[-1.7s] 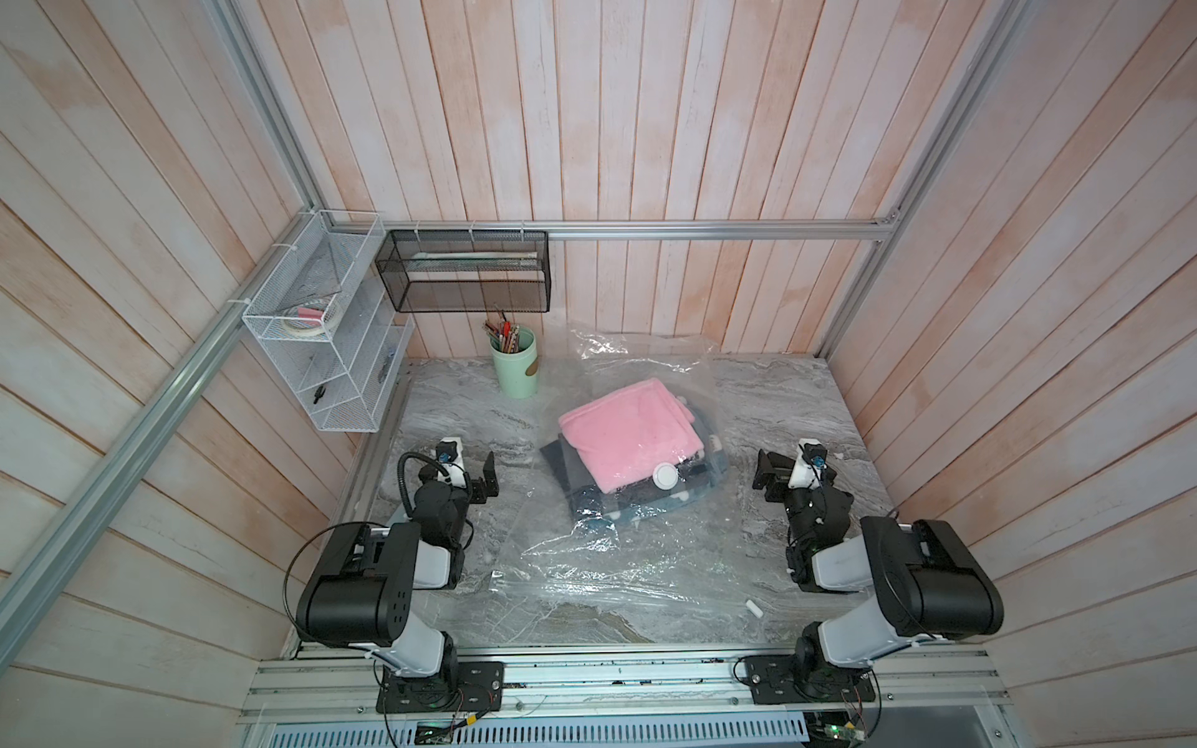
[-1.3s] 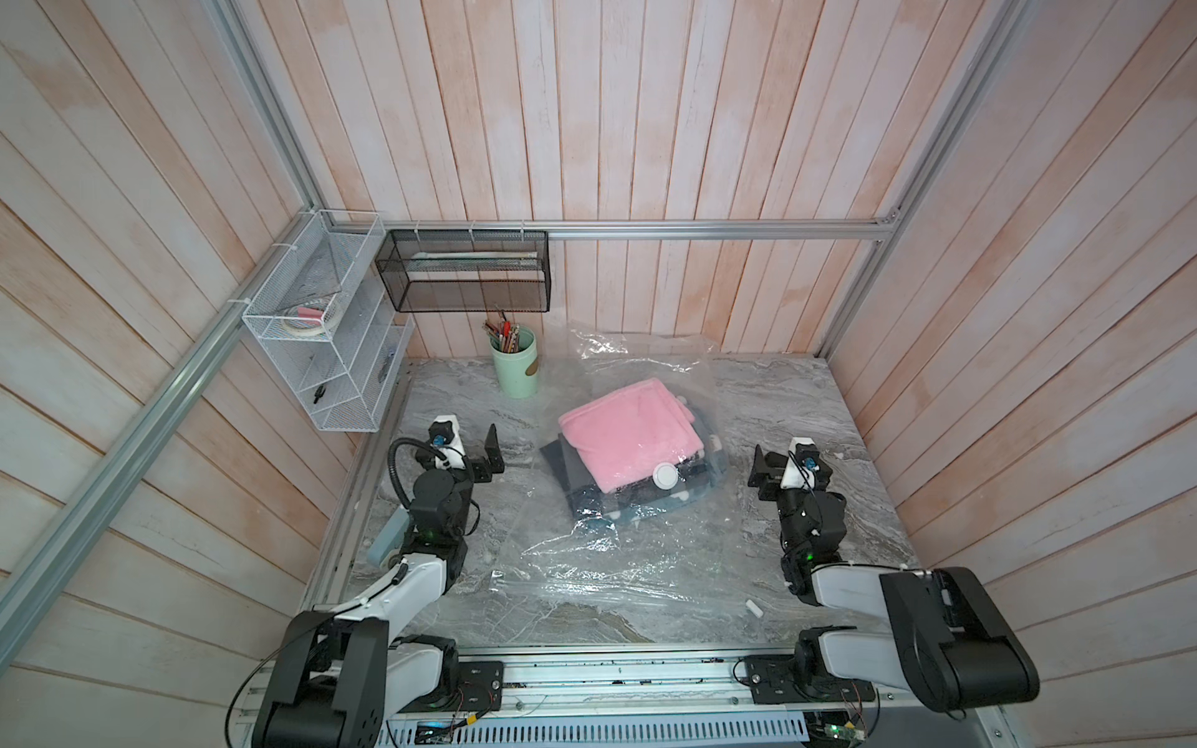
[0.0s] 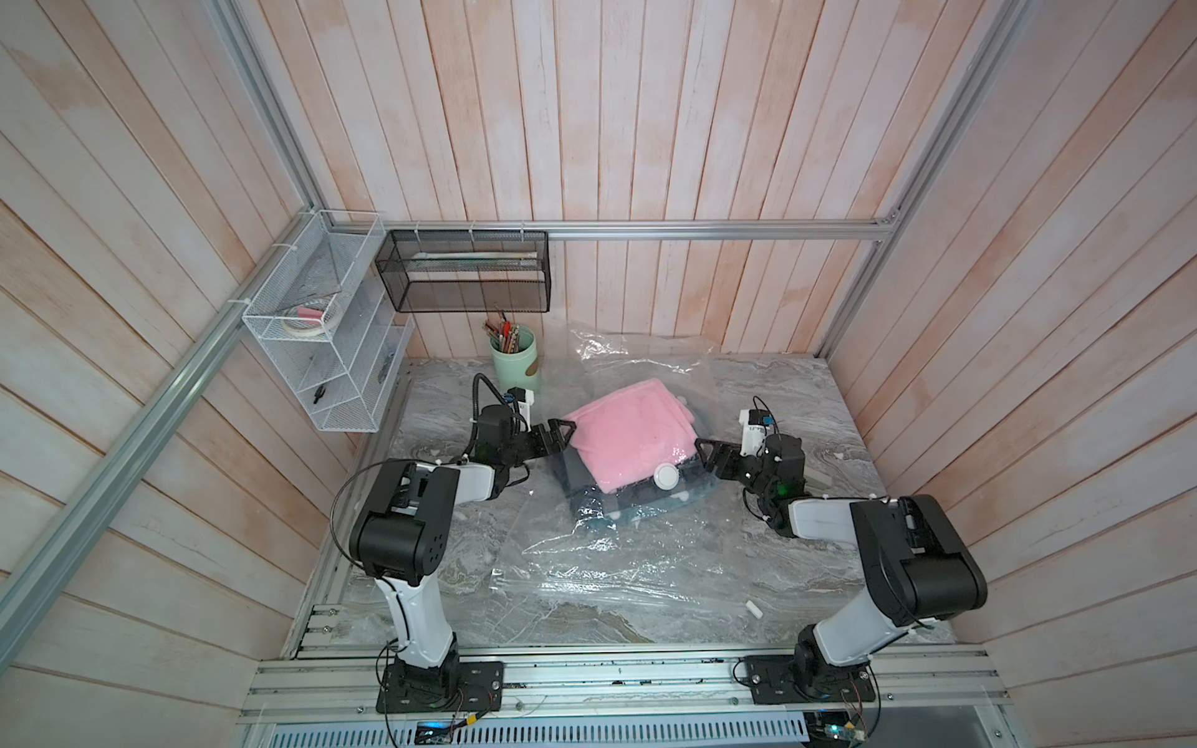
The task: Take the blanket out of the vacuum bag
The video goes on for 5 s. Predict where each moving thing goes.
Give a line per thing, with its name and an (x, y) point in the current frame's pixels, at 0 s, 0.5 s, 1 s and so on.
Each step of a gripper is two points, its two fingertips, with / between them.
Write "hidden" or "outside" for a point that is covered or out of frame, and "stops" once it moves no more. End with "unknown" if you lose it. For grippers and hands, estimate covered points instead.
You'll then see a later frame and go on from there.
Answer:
pink blanket: (632, 432) (643, 437) (671, 451) (669, 464) (649, 479) (617, 486) (613, 484) (576, 475) (563, 473) stops
clear vacuum bag: (625, 481) (640, 482) (670, 492) (670, 504) (651, 514) (625, 521) (617, 518) (567, 509) (552, 503) stops
dark blue folded blanket: (632, 466) (644, 473) (670, 490) (671, 503) (656, 516) (626, 520) (623, 522) (591, 499) (582, 496) stops
robot's left gripper: (548, 432)/(576, 426) (580, 430)/(580, 430) (627, 458)/(628, 458) (635, 495)/(635, 495) (602, 518)/(603, 518) (566, 526)/(567, 526) (561, 521)/(562, 521) (553, 524)/(553, 524) (511, 539)/(549, 520) (541, 512)/(590, 506) (529, 485)/(579, 479)
robot's right gripper: (696, 442)/(720, 445) (698, 446)/(698, 446) (708, 444)/(708, 444) (694, 421)/(694, 421) (626, 417)/(626, 417) (598, 421)/(615, 414) (652, 494)/(673, 495) (610, 468)/(628, 467) (600, 450)/(618, 446) (688, 445)/(710, 447) (706, 488)/(726, 496)

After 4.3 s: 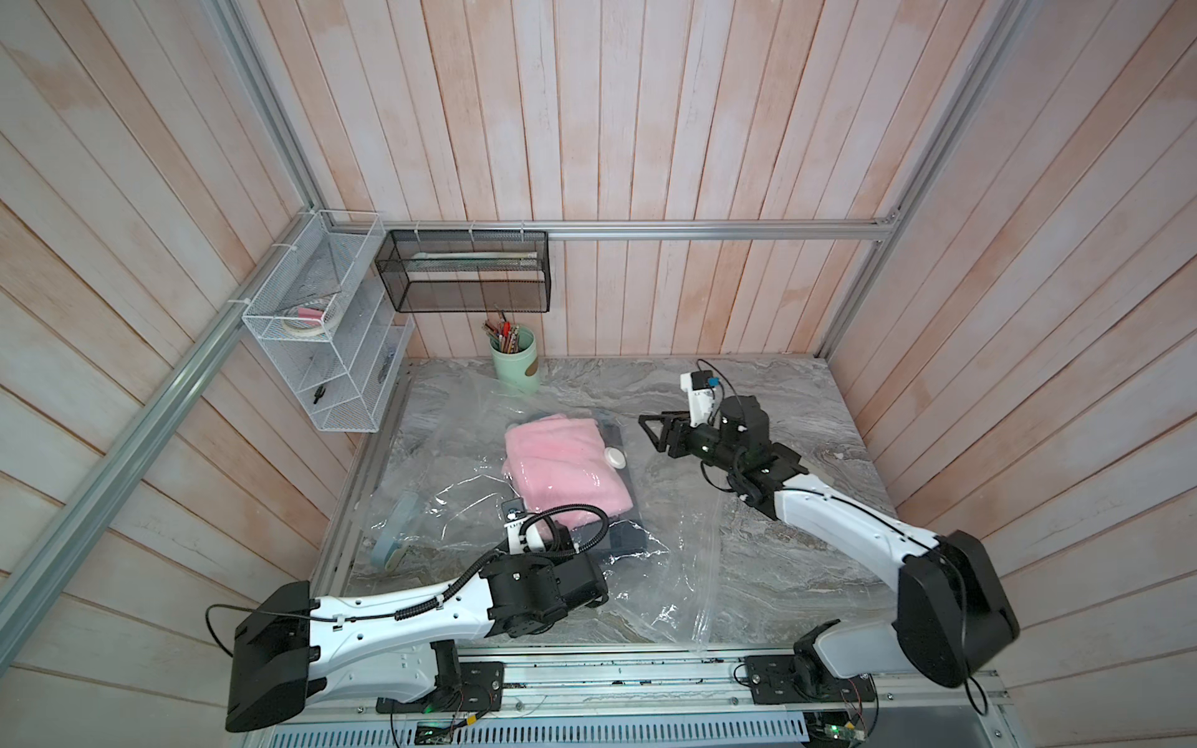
robot's left gripper: (512, 539)/(558, 525) (547, 481)/(599, 476) (521, 495)/(570, 489) (521, 504)/(568, 495) (505, 492)/(552, 484) (510, 487)/(557, 483) (567, 452)/(615, 465) (648, 473)/(698, 494) (681, 482)/(727, 507) (696, 484)/(739, 513) (681, 479)/(714, 508)
robot's right gripper: (641, 420)/(661, 416) (707, 488)/(729, 496) (699, 493)/(718, 501) (692, 487)/(692, 487) (636, 456)/(636, 456) (648, 428)/(648, 428) (656, 437)/(670, 434) (735, 434)/(755, 438) (799, 477)/(822, 497) (815, 495)/(832, 518) (811, 495)/(828, 516)

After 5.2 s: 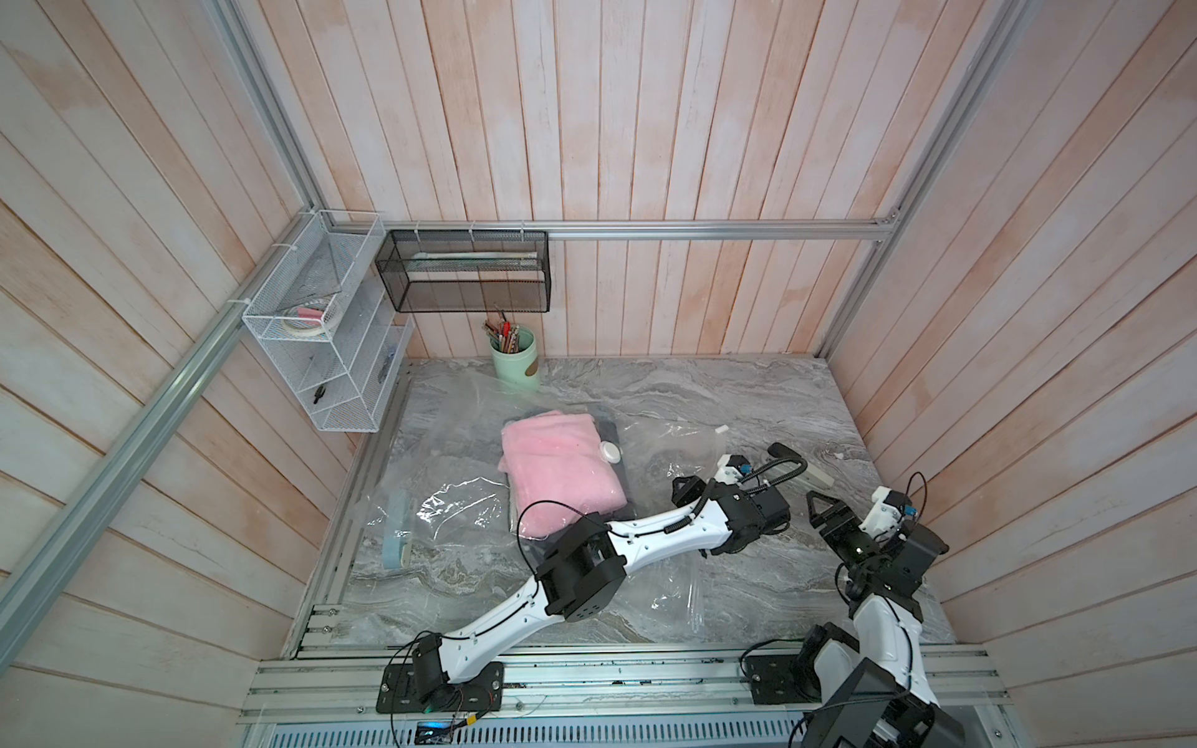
pink blanket: (557, 467) (557, 469) (558, 471) (559, 472) (557, 473) (556, 473) (556, 473) (575, 482) (580, 486) (570, 486) (588, 494)
clear vacuum bag: (546, 499) (542, 492) (539, 492) stops
robot's left gripper: (677, 480)/(687, 489) (655, 444)/(656, 444) (663, 437)/(664, 438) (650, 437)/(651, 438) (633, 429)/(633, 429) (627, 431)/(628, 431) (620, 434)/(621, 434) (612, 430)/(613, 430) stops
robot's right gripper: (810, 494)/(827, 514) (749, 481)/(759, 485) (677, 494)/(684, 496) (646, 499)/(654, 503) (611, 488)/(617, 491) (599, 492)/(601, 493) (600, 487)/(601, 488) (624, 486)/(624, 486) (624, 499)/(631, 502) (605, 506)/(609, 507) (614, 501)/(615, 501)

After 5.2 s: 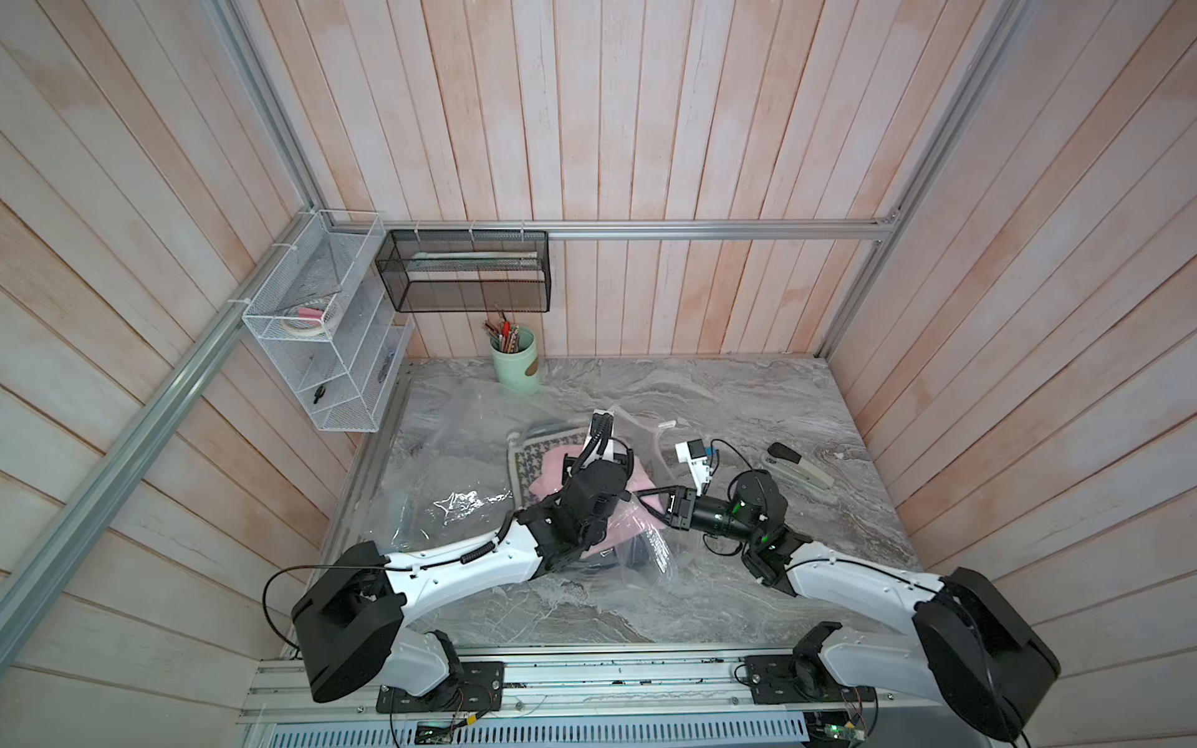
pink blanket: (595, 497) (643, 499) (660, 488) (707, 446) (756, 413) (797, 402) (805, 398) (783, 397) stops
robot's left gripper: (600, 435)/(601, 435) (593, 444)/(593, 445) (582, 451)/(583, 451) (576, 452)/(577, 452) (571, 453)/(572, 453) (568, 450)/(569, 451) stops
robot's right gripper: (633, 497)/(633, 497) (680, 484)/(680, 484) (696, 461)/(697, 461) (755, 403)/(756, 404) (783, 379)/(783, 380) (812, 376)/(812, 377) (849, 361)/(849, 362) (773, 403)/(773, 404) (771, 404)/(771, 412) (769, 371)/(787, 386) (749, 362)/(780, 368)

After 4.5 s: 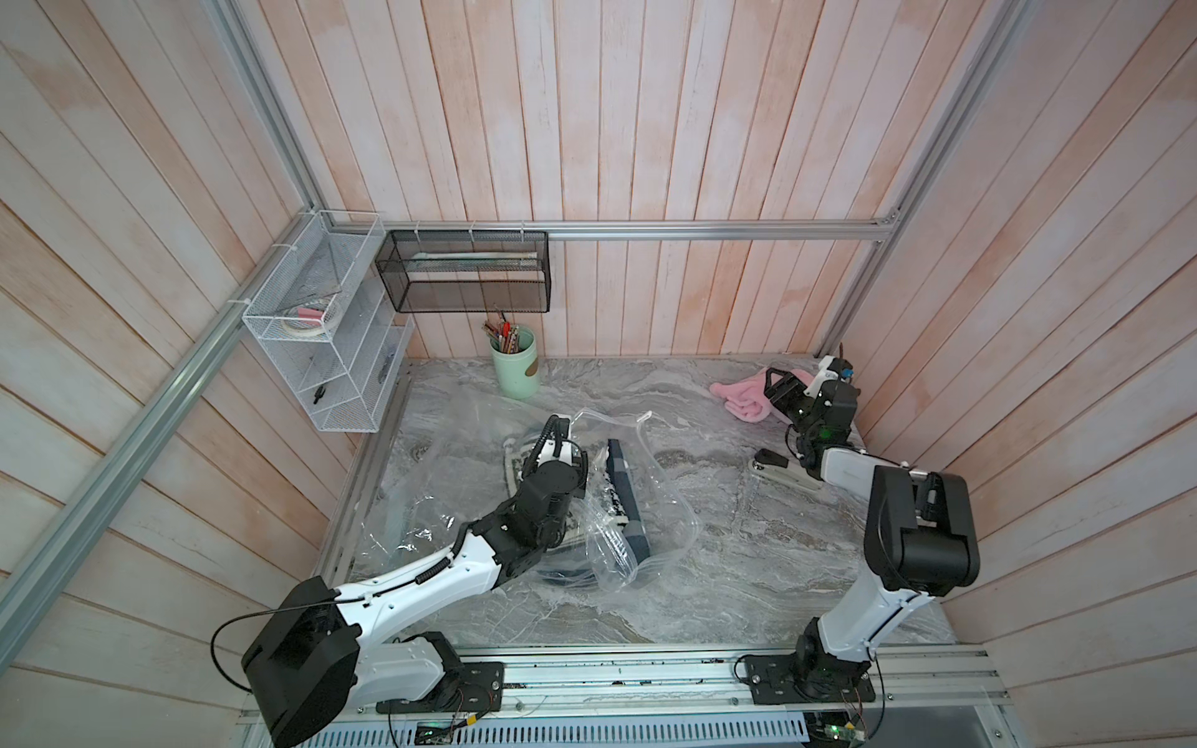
pink blanket: (772, 398) (778, 402) (784, 405) (785, 406) (780, 396) (775, 388) (774, 385) (814, 377) (769, 383) (744, 389) (745, 392)
robot's right gripper: (769, 371)/(787, 386) (749, 363)/(780, 368) (722, 406)/(751, 391) (730, 404)/(749, 391) (734, 391)/(735, 390) (734, 356)/(735, 356) (745, 374)/(746, 375) (831, 349)/(832, 350) (728, 377)/(729, 377) (712, 360)/(731, 370) (735, 391)/(753, 403)

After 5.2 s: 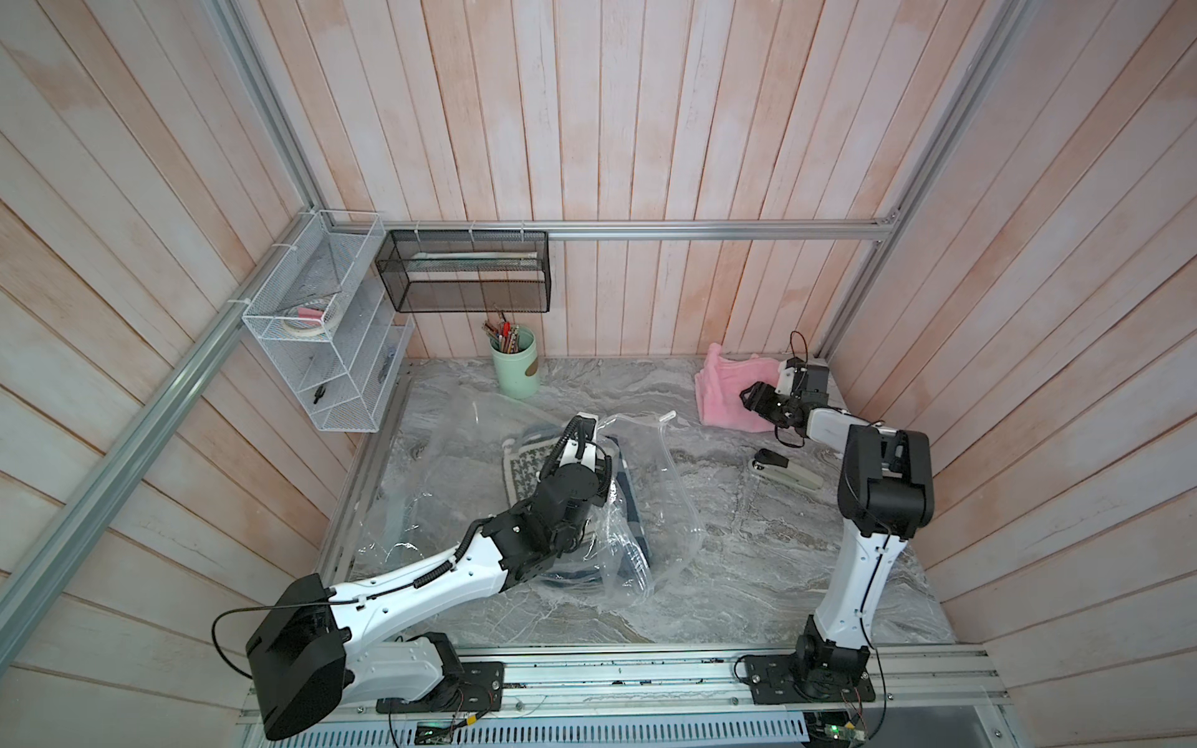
clear vacuum bag: (535, 501) (535, 504) (535, 507) (532, 510) (528, 512) (525, 514) (520, 518) (512, 518) (503, 518) stops
dark blue folded blanket: (580, 512) (578, 517) (577, 520) (574, 525) (571, 530) (570, 532) (570, 533) (567, 535) (561, 537) stops
black and white patterned blanket: (557, 492) (556, 496) (556, 500) (554, 504) (550, 508) (548, 510) (544, 512) (538, 515) (529, 518) stops
black and grey stapler: (789, 471) (789, 471) (788, 484) (789, 500) (791, 516) stops
robot's left gripper: (590, 439)/(591, 439) (593, 449)/(594, 450) (591, 452)/(592, 452) (581, 451)/(582, 451) (616, 451)/(617, 451) (610, 441)/(611, 442) (596, 446)/(597, 446) (590, 451)/(591, 451) stops
robot's right gripper: (740, 394)/(760, 405) (749, 423)/(772, 435) (746, 452)/(772, 460) (756, 491)/(785, 499) (729, 402)/(757, 407) (645, 502)/(660, 502) (616, 524)/(632, 527) (603, 519)/(621, 521) (593, 519)/(610, 522) (588, 520)/(605, 523) (574, 524)/(591, 524)

